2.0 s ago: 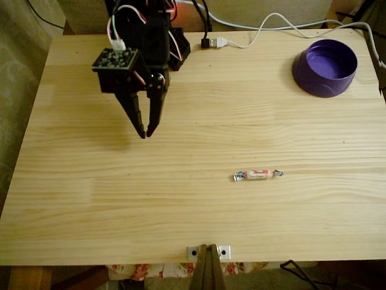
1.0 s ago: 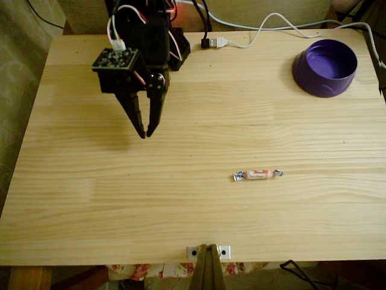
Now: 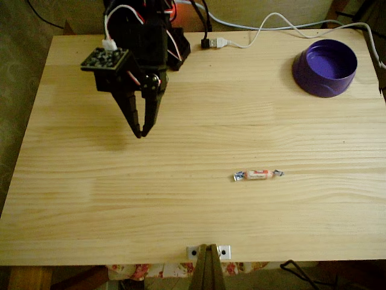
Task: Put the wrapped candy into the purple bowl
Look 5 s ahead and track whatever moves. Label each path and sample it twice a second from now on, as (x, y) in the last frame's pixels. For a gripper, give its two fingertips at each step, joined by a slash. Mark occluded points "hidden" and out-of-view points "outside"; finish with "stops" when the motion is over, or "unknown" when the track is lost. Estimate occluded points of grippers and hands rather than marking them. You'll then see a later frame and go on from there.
pink and white wrapped candy: (258, 175) (258, 175) (258, 175) (258, 175) (258, 175) (258, 175) (258, 175) (258, 175) (259, 176) (265, 165) (276, 147)
gripper: (142, 137)/(143, 137) (140, 139)/(141, 139) (146, 134)/(151, 133) (170, 143)/(180, 136) (194, 158)/(202, 145) (237, 166)/(239, 151) (252, 174)/(252, 159) (254, 184)/(254, 169) (258, 186)/(258, 172) (256, 181)/(256, 173) (253, 181)/(255, 174)

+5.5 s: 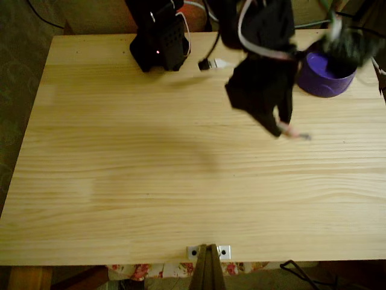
pink and white wrapped candy: (286, 129) (307, 62) (312, 46) (343, 41) (361, 25) (327, 66) stops
gripper: (278, 134)/(283, 128) (304, 70)/(306, 63) (303, 59)/(303, 53) (347, 46)/(347, 40) (364, 35)/(362, 29) (367, 33)/(365, 21) (371, 32)/(371, 31) (315, 108)/(316, 107) (194, 140)/(195, 140) (138, 139)/(138, 139) (136, 136)/(137, 136)

